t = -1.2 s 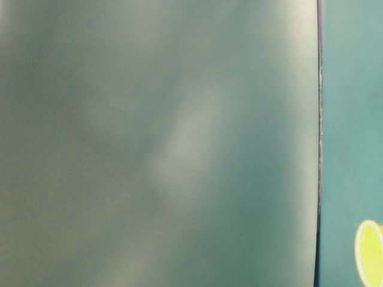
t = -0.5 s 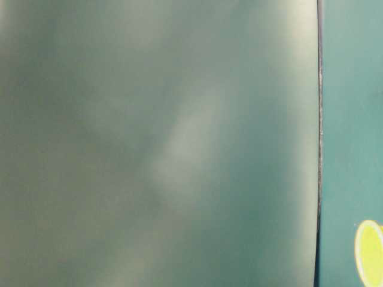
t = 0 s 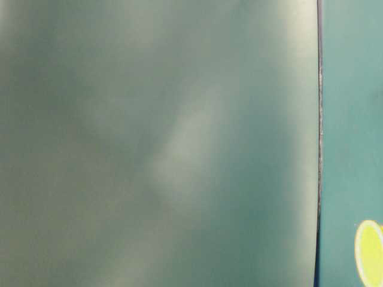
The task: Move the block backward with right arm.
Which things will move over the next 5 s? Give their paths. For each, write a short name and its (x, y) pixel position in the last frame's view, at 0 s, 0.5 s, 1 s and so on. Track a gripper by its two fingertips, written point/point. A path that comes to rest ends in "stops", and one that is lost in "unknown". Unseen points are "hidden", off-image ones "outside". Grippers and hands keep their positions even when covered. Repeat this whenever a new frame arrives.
orange block: hidden hidden hidden hidden hidden hidden (322, 58) (298, 61) (276, 73) (254, 86) (249, 88)
robot gripper: outside (270, 33)/(279, 25) (348, 59)/(366, 51) (369, 64)/(382, 59) (378, 64)/(382, 62) (361, 65)/(364, 63) (321, 64)/(327, 62) (297, 67)/(301, 66) (275, 80)/(278, 80) (253, 92)/(255, 93) (249, 94)/(250, 95)

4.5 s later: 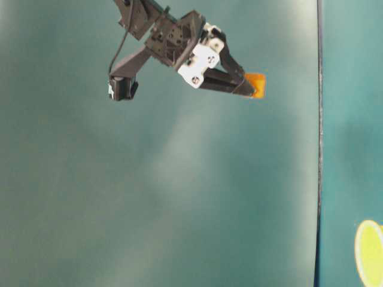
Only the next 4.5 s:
orange block: (254, 85) (249, 88) (245, 90) stops
robot gripper: (253, 91)/(255, 93) (249, 93)/(250, 95) (246, 95)/(247, 97) stops

